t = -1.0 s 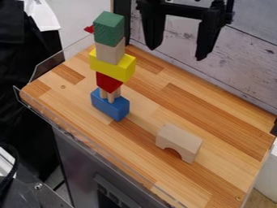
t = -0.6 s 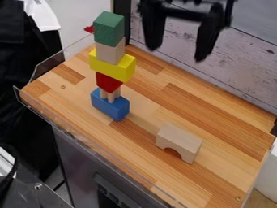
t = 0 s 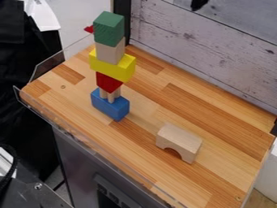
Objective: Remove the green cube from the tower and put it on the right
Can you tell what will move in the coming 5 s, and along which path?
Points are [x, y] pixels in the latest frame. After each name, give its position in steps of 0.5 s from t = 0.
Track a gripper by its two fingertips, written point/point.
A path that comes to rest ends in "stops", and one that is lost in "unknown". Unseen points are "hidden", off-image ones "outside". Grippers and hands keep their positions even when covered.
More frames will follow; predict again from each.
green cube: [109, 29] [109, 29] [109, 29] [108, 29] [106, 29] [112, 26] [146, 13] [182, 42] [205, 85] [207, 106] [208, 113]
black robot gripper: [146, 0]/[195, 10] [91, 2]/[140, 6] [88, 10]/[133, 16] [85, 19]/[126, 26] [87, 29]/[117, 33] [94, 25]/[124, 31] [130, 9]/[159, 16] [167, 38]/[195, 47] [191, 83]/[218, 93] [194, 104]/[220, 114] [195, 99]/[224, 110]

